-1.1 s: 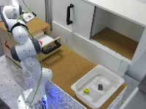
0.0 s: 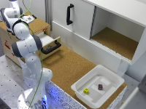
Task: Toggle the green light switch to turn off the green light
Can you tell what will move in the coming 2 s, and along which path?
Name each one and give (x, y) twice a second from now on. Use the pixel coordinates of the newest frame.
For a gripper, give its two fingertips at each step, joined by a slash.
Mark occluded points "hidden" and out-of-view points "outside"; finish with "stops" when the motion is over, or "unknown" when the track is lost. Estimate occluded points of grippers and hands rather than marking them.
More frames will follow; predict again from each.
gripper: (19, 31)/(19, 31) (20, 23)/(20, 23) (28, 20)/(23, 23) (39, 23)/(30, 25) (52, 31)/(43, 30)

